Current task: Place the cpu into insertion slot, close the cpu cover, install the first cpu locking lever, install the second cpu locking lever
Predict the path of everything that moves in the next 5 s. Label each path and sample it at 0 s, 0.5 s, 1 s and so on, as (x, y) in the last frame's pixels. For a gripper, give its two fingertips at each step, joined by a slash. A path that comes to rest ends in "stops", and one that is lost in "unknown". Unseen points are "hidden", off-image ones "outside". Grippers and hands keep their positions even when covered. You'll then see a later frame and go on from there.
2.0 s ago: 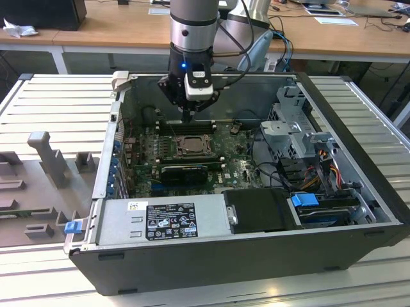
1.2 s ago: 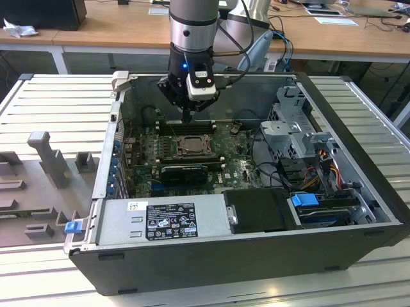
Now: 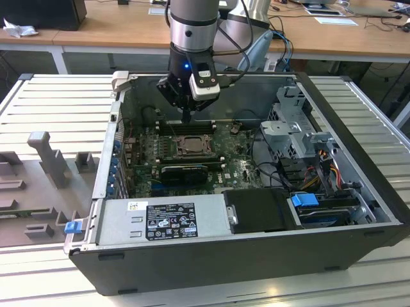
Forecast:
gripper: (187, 122)/(186, 122) (187, 122)/(186, 122) (186, 122)/(186, 122) (186, 122)/(186, 122) (186, 122)/(186, 122) (186, 122)/(186, 122) (186, 122)/(186, 122) (186, 122)/(185, 122) (184, 122)/(183, 122) (175, 123)/(174, 123) (167, 124)/(166, 124)

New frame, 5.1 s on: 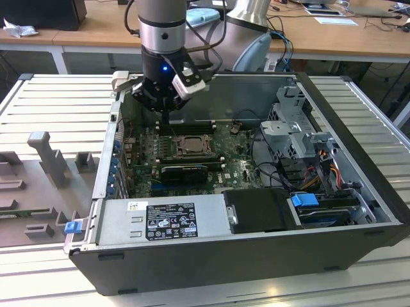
metal cpu locking lever: (172, 129) (172, 129) (172, 128) (177, 128) (190, 130) (190, 130) (190, 130) (190, 130) (190, 131) stops
gripper: (164, 124)/(164, 124) (161, 124)/(161, 124) (161, 121)/(161, 121) (170, 119)/(169, 119) (186, 121)/(186, 121) (187, 121)/(187, 121) (190, 122)/(190, 122) (192, 124)/(192, 124) (194, 125)/(194, 125) (196, 126)/(195, 126) (197, 128)/(197, 128)

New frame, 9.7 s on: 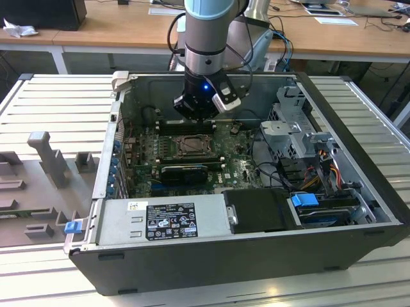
gripper: (199, 129)/(199, 129) (199, 131)/(199, 131) (199, 130)/(199, 130) (200, 128)/(199, 128) (201, 134)/(200, 134) (201, 135)/(201, 135) (201, 132)/(201, 132) (202, 136)/(202, 136) (202, 136)/(202, 136) (202, 136)/(202, 136) (202, 141)/(202, 141)

